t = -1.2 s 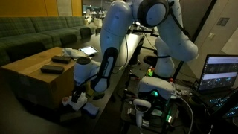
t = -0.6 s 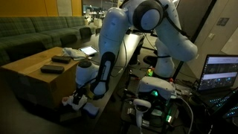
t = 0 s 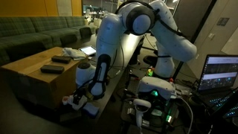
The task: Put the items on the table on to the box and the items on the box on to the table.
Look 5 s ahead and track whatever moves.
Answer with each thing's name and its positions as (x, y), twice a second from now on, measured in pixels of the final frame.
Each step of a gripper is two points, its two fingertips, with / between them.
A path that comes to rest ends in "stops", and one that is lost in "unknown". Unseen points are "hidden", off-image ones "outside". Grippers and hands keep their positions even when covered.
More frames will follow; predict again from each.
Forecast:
white plush toy: (75, 101) (75, 101) (74, 100) (74, 100) (74, 100) (75, 96) (77, 89) (74, 74) (65, 60) (52, 52) (43, 51)
gripper: (84, 96)/(78, 104) (84, 96)/(77, 104) (83, 98)/(79, 104) (80, 100)/(79, 101) (80, 100)/(79, 101) (81, 97)/(81, 97) (85, 89)/(85, 90) (83, 76)/(82, 76) (74, 63)/(74, 63) (61, 55)/(60, 55) (49, 56)/(49, 57)

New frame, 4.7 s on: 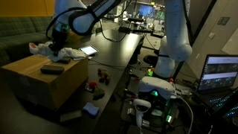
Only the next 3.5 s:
white plush toy: (48, 50) (41, 52) (37, 53) (37, 55) stops
gripper: (56, 55)/(56, 55) (48, 56)/(47, 57) (46, 56)/(45, 57) (48, 57)/(44, 59) (48, 49)/(39, 54) (52, 40)/(41, 45) (72, 36)/(63, 40) (95, 34)/(87, 38)

